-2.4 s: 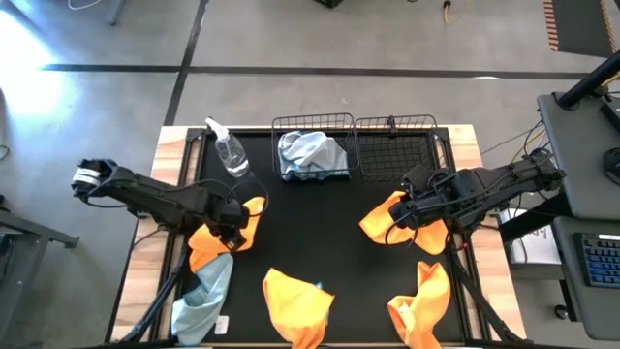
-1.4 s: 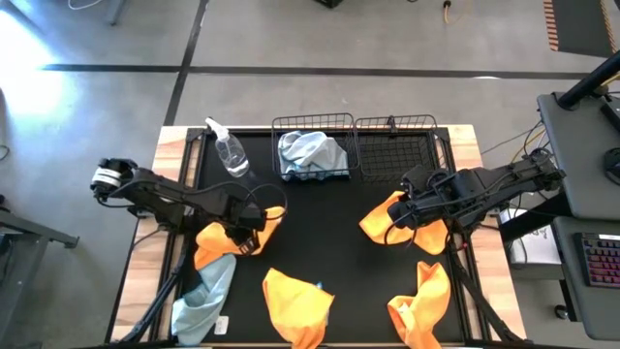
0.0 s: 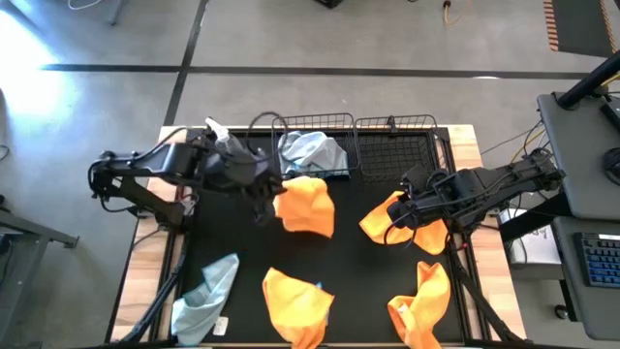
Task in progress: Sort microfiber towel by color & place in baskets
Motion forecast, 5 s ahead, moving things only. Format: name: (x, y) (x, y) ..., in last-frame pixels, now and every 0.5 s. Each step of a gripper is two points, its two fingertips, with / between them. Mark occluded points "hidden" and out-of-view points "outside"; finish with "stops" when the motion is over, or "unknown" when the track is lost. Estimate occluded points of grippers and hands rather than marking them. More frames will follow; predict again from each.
orange microfiber towel: (305, 205) (312, 189) (327, 173) (351, 155) (374, 151) (379, 147) (379, 135) (380, 118) (382, 124) (383, 137) (382, 140)
left gripper: (286, 191)/(287, 187) (304, 167)/(305, 163) (328, 144)/(328, 140) (357, 126)/(356, 122) (381, 119)/(380, 115) (389, 105)/(388, 102) (390, 91)/(388, 87) (389, 82)/(387, 79) (387, 95)/(386, 91) (386, 111)/(385, 108) (385, 118)/(384, 114)

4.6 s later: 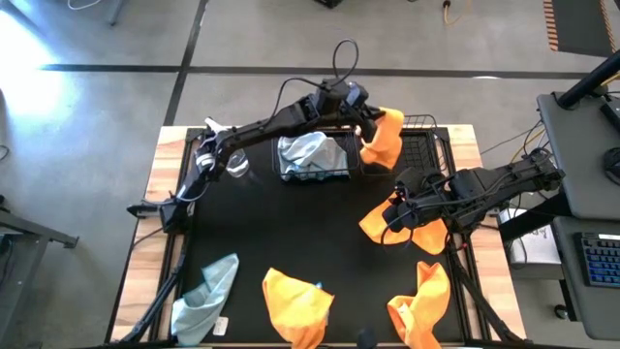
orange microfiber towel: (383, 139) (381, 140) (376, 146) (374, 153) (372, 158) stops
left gripper: (386, 114)/(385, 111) (385, 119)/(384, 115) (377, 131)/(376, 127) (365, 149)/(369, 146) (371, 145)/(383, 131) (366, 153)/(380, 138) (357, 166)/(372, 151) (349, 179)/(364, 165) (322, 203)/(330, 188) (300, 222)/(304, 204) (268, 210)/(270, 190)

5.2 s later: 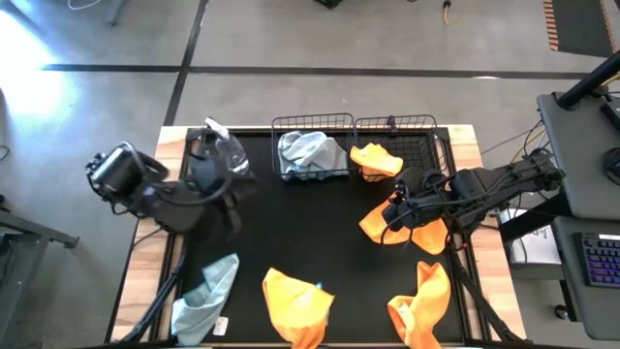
left gripper: (252, 198)/(254, 177) (227, 176)/(226, 159) (194, 178)/(196, 162) (167, 207)/(178, 190) (189, 243)/(202, 229) (215, 262)/(226, 253) (217, 269)/(231, 260) (212, 280)/(228, 271) (207, 294)/(224, 284) (206, 305)/(222, 295) (206, 314)/(222, 304)

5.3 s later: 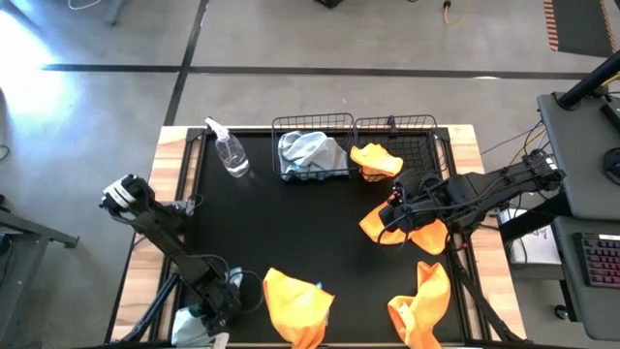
light blue microfiber towel: (204, 313) (209, 317) (214, 315) (223, 303) (239, 280) (256, 253) (271, 231) (271, 226) (271, 217) (266, 190) (252, 145)
left gripper: (206, 319)/(222, 309) (213, 322)/(220, 318) (218, 319)/(222, 316) (229, 306)/(233, 303) (243, 280)/(247, 277) (257, 250)/(259, 247) (269, 225)/(271, 222) (271, 217)/(273, 213) (264, 202)/(265, 198) (254, 175)/(254, 171) (246, 129)/(245, 125)

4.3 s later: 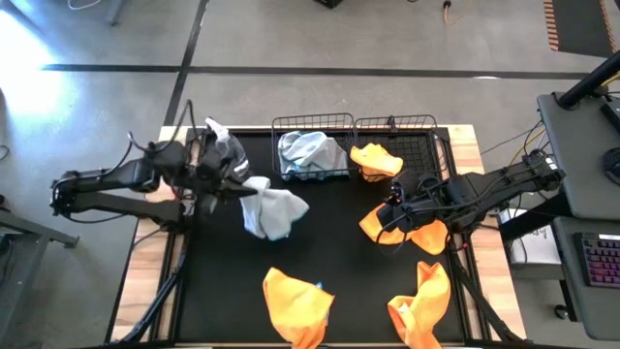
light blue microfiber towel: (271, 208) (257, 163) (243, 117) (265, 107) (287, 96) (302, 97) (306, 115) (309, 133) (308, 141) (306, 145) (305, 148)
left gripper: (257, 194)/(258, 190) (249, 147)/(248, 143) (241, 101)/(239, 97) (265, 87)/(263, 84) (290, 74)/(287, 71) (304, 72)/(301, 69) (303, 89)/(302, 85) (302, 105)/(302, 101) (297, 121)/(299, 112) (291, 136)/(295, 123) (271, 152)/(278, 133)

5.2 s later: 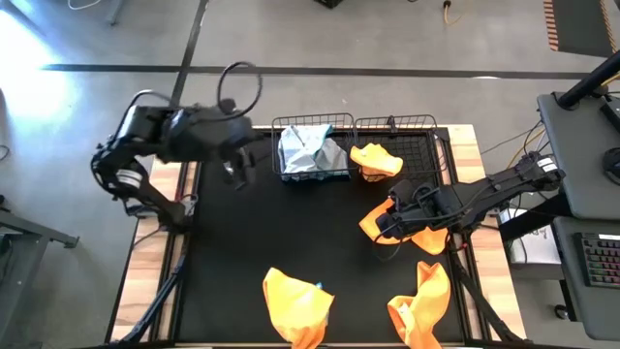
left gripper: (260, 159)/(267, 137) (245, 206)/(248, 180) (232, 246)/(232, 217) (231, 252)/(233, 224) (247, 240)/(246, 223) (251, 240)/(250, 223) (253, 238)/(252, 221) stops
right gripper: (383, 229)/(380, 216) (382, 229)/(379, 216) (380, 229)/(377, 216) (377, 228)/(375, 215) (369, 224)/(371, 210) (357, 212)/(359, 200) (367, 205)/(371, 195) (387, 205)/(392, 196) (410, 208)/(416, 201) (418, 220)/(421, 208) (420, 225)/(421, 213)

